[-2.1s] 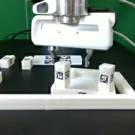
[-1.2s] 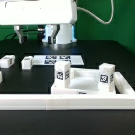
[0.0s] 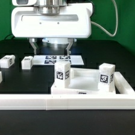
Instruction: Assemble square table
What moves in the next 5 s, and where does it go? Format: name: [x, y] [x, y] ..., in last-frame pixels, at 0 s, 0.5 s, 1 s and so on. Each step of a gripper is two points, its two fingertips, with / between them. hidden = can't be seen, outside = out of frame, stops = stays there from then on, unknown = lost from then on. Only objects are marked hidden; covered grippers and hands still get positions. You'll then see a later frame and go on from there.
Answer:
white square tabletop with two legs: [84, 82] [84, 82] [84, 82] [84, 82] [84, 82] [84, 82] [83, 82] [81, 82] [79, 82] [79, 82] [80, 81]
gripper: [40, 55]/[64, 55] [41, 54]/[64, 54] [41, 57]/[63, 57] [42, 70]/[64, 72] [44, 75]/[65, 76] [44, 77]/[65, 78] [46, 80]/[67, 81] [48, 80]/[61, 81] [54, 81]/[55, 81] stops

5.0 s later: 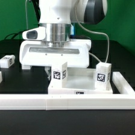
white square tabletop with two legs: [80, 81] [81, 79] [76, 77] [70, 75] [64, 73] [62, 72] [57, 74] [51, 76] [45, 78] [37, 79] [29, 82]
gripper: [53, 81]/[55, 81] [52, 80]/[54, 80] [50, 81]/[52, 80] [50, 81]/[51, 81] [48, 81]/[49, 81] [56, 82]/[56, 81] [55, 86]/[55, 85] [64, 86]/[63, 85] [71, 88]/[68, 87] [67, 89]/[65, 88] [58, 90]/[56, 89]

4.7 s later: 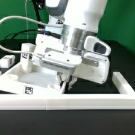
white square tabletop with two legs: [33, 80] [26, 83] [36, 82] [46, 81] [54, 81] [53, 81] [60, 82] [66, 82] [80, 80] [82, 81] [85, 83]
gripper: [64, 89]/[62, 88] [56, 90]/[54, 89] [74, 87]/[72, 87] [72, 88]/[70, 88] [85, 87]/[83, 87] [82, 88]/[80, 88] [91, 88]/[89, 88] [92, 88]/[90, 88] [111, 87]/[109, 86] [110, 87]/[108, 87] [111, 88]/[109, 88]

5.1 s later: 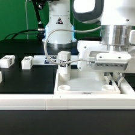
gripper: [114, 88]/[112, 88] [113, 88]/[111, 88] [111, 89]/[94, 87] [117, 80]/[92, 76] [93, 65]/[67, 61] [91, 66]/[66, 61] [66, 61]/[47, 59] [57, 60]/[45, 57] [48, 59]/[46, 57] [25, 55]/[37, 55] [22, 55]/[38, 56]

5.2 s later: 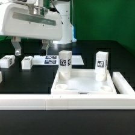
gripper: [21, 55]/[40, 56] [13, 57]/[35, 56] [11, 57]/[34, 57] [14, 60]/[35, 59] [14, 58]/[34, 58] [19, 59]/[39, 58] [22, 56]/[41, 53] [21, 53]/[40, 49] [21, 53]/[40, 51] [18, 56]/[36, 54] [18, 58]/[36, 57]

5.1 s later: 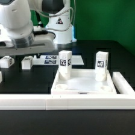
white table leg: [27, 63] [28, 62] [28, 62] [29, 62] [32, 58] [39, 50] [40, 47] [35, 45] [26, 46] [27, 47] [36, 48]
gripper: [18, 59]/[35, 57] [19, 62]/[37, 60] [19, 64]/[37, 62] [24, 64]/[32, 63] [25, 63]/[33, 61] [36, 48]/[44, 46] [35, 49]/[44, 48] [31, 46]/[41, 44] [20, 46]/[31, 45] [13, 44]/[24, 44] [33, 48]/[44, 47]

